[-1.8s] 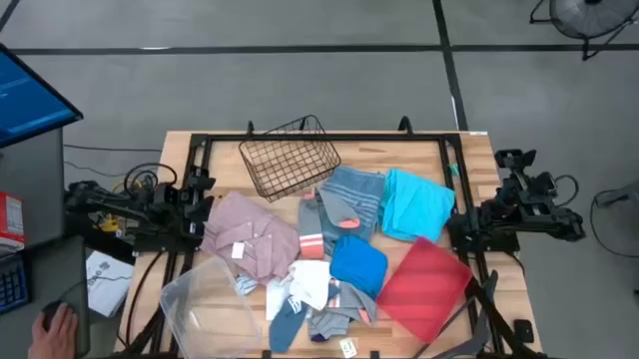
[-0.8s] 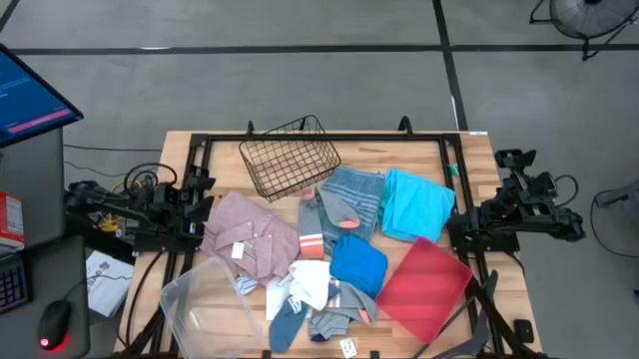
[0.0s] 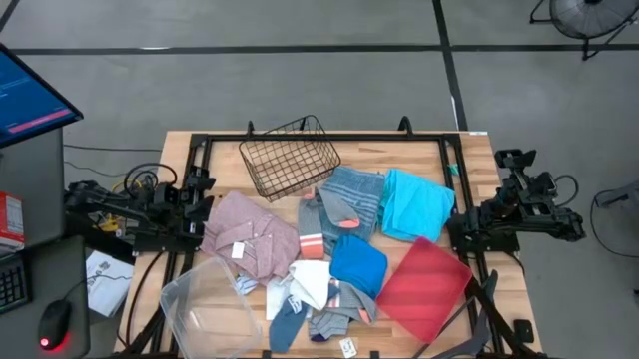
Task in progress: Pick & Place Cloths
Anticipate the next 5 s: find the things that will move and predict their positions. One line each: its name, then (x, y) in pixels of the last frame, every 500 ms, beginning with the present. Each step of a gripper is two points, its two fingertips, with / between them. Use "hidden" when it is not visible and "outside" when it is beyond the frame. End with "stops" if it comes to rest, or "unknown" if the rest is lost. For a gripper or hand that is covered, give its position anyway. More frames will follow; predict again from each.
blue striped cloth: (348, 206) (348, 206) (348, 206) (348, 206) (348, 206) (348, 206) (348, 206) (348, 206) (348, 206) (349, 205) (362, 194)
grey and coral sock: (321, 218) (321, 218) (321, 218) (321, 218) (321, 218) (321, 218) (321, 218) (321, 218) (321, 218) (322, 218) (332, 205)
robot's right gripper: (546, 171)/(533, 150) (547, 170)/(532, 150) (441, 169)/(434, 157) (418, 140)/(431, 131) (409, 160)/(426, 157) (396, 183)/(413, 182) (378, 190)/(393, 189) (369, 203)/(383, 203) (355, 210)/(369, 210) (360, 213)/(361, 213) (367, 189)/(368, 189)

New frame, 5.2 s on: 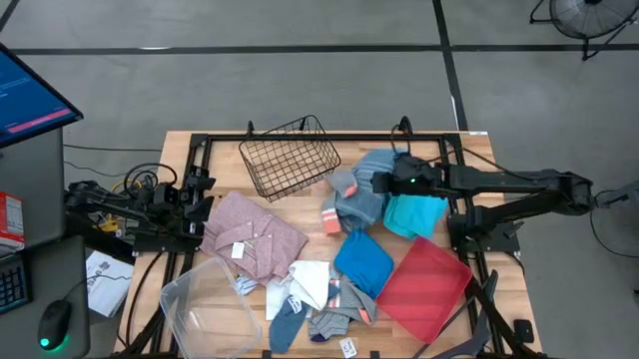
turquoise cloth: (414, 202) (414, 203) (412, 205) (411, 205) (411, 205) (411, 206) (410, 207) (412, 203) (419, 188) (420, 167) (421, 146)
blue striped cloth: (370, 187) (374, 192) (365, 199) (364, 200) (364, 199) (365, 199) (366, 199) (367, 197) (371, 191) stops
robot's right gripper: (371, 180)/(372, 180) (384, 196)/(385, 196) (369, 201)/(374, 200) (384, 192)/(397, 186) (412, 182)/(424, 170) (417, 187)/(427, 175) (417, 200)/(422, 193) (420, 187)/(421, 186) (430, 171)/(432, 170) (435, 151)/(437, 151) (433, 137)/(435, 136)

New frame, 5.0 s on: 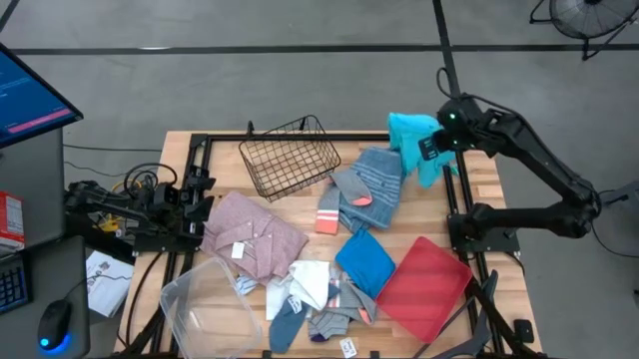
turquoise cloth: (421, 146) (375, 152) (342, 186) (328, 208) (319, 225) (325, 234) (334, 238) (334, 238) (334, 237) (334, 236) (330, 241)
robot's left gripper: (215, 182)/(213, 197) (215, 182)/(213, 197) (215, 182)/(213, 197) (215, 182)/(213, 197) (209, 176)/(204, 190) (254, 174)/(251, 191) (289, 176)/(290, 204) (298, 198)/(291, 227) (311, 201)/(305, 228) (325, 209)/(318, 234) (334, 215)/(328, 240)
robot's right gripper: (433, 137)/(435, 136) (404, 145)/(405, 144) (368, 175)/(369, 174) (353, 197)/(353, 196) (345, 213)/(345, 211) (352, 224)/(352, 222) (358, 224)/(359, 223) (360, 224)/(361, 223) (360, 223)/(360, 221) (359, 221)/(359, 219) (349, 228)/(350, 226)

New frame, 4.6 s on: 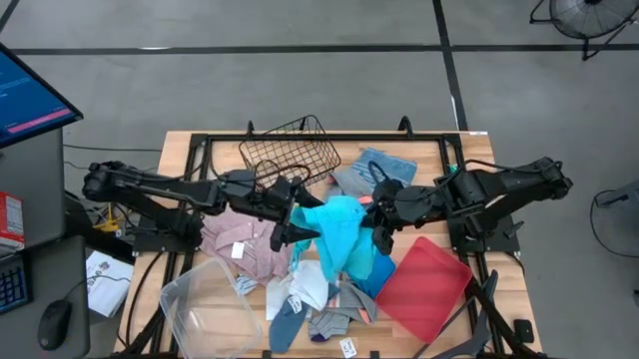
turquoise cloth: (334, 236) (329, 242) (325, 248) (323, 250) (296, 262) (252, 279) (208, 296) (196, 304) (192, 311) (188, 318) (200, 317)
robot's left gripper: (328, 210)/(321, 235) (335, 216)/(329, 240) (334, 229)/(328, 249) (331, 240)/(324, 254) (325, 243)/(325, 243) (264, 245)/(264, 245) (212, 282)/(212, 282) (207, 301)/(207, 301) (187, 308)/(187, 308) (187, 314)/(187, 314) (211, 318)/(211, 318)
robot's right gripper: (357, 222)/(358, 220) (347, 228)/(348, 226) (343, 230)/(344, 228) (338, 230)/(339, 228) (336, 229)/(337, 225) (353, 222)/(354, 208) (349, 225)/(351, 214) stops

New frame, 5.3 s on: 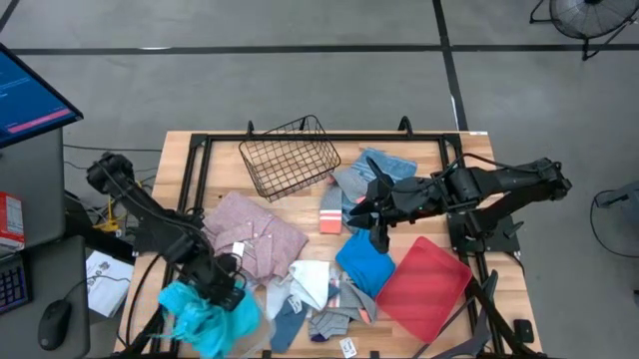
turquoise cloth: (210, 315) (226, 298) (226, 302) (227, 304) (227, 304) (228, 304) (229, 303) (232, 299) (232, 297) (217, 292) (210, 290)
clear plastic bin: (224, 315) (239, 301) (237, 305) (237, 305) (237, 305) (237, 305) (237, 303) (238, 302) (237, 302) (221, 299) (213, 297)
robot's left gripper: (221, 304)/(222, 304) (235, 283)/(236, 283) (231, 283)/(238, 288) (216, 292)/(220, 292) (226, 304)/(226, 304) (217, 311)/(217, 311) (240, 304)/(240, 304) (250, 306)/(250, 306) (249, 310)/(249, 310) (218, 304)/(218, 304) (223, 311)/(224, 314)

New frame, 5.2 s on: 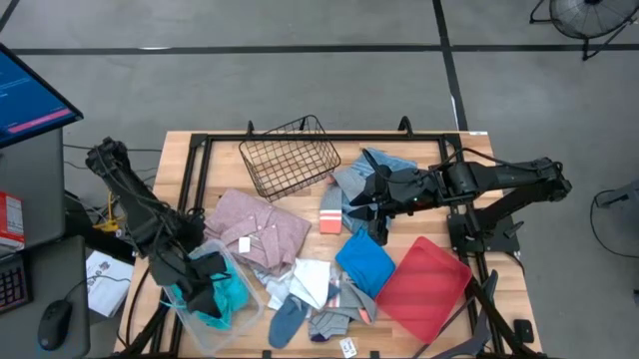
robot's left gripper: (219, 318)/(219, 319) (197, 327)/(197, 327) (190, 312)/(190, 312) (203, 300)/(203, 300) (221, 305)/(221, 305) (220, 315)/(220, 315) (238, 244)/(238, 244) (255, 218)/(252, 222) (265, 231)/(256, 247) (254, 226)/(246, 241) (254, 226)/(246, 241)
robot's right gripper: (348, 214)/(350, 204) (348, 214)/(350, 204) (348, 214)/(350, 204) (348, 213)/(350, 204) (347, 211)/(350, 202) (347, 209)/(350, 200) (347, 209)/(349, 200) (354, 222)/(357, 213) (363, 241)/(374, 226) (369, 248)/(381, 231) (372, 256)/(383, 240)

